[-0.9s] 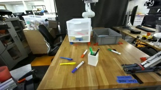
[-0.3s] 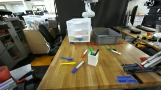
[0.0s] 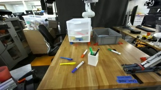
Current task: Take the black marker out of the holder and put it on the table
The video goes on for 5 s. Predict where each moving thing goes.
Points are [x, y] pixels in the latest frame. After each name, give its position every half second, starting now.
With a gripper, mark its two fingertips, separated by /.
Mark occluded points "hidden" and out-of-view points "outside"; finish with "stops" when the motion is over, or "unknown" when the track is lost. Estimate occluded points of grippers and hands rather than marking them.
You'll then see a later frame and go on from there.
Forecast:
black marker: [95, 55] [95, 55] [95, 55] [95, 55] [95, 55] [95, 55] [95, 55] [95, 55] [95, 55] [95, 55] [93, 49]
gripper: [51, 14]/[45, 11] [52, 14]/[46, 10] [67, 18]/[60, 15] [77, 29]/[69, 25] [78, 29]/[70, 25] [88, 38]/[80, 34] [97, 47]/[89, 42] [102, 51]/[95, 46] [104, 54]/[98, 49] [101, 53]/[99, 51] [101, 53]/[100, 52]

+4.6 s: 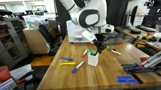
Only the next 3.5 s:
black marker: [95, 55] [92, 48] [89, 40] [84, 34] [74, 38] [73, 48] [77, 51] [80, 53]
gripper: [101, 53]/[99, 52] [101, 52]/[100, 51] [99, 43]/[98, 42] [88, 29]/[87, 28] [76, 35]/[75, 35] [76, 45]/[75, 45] [77, 45]/[76, 45] [80, 46]/[74, 47]

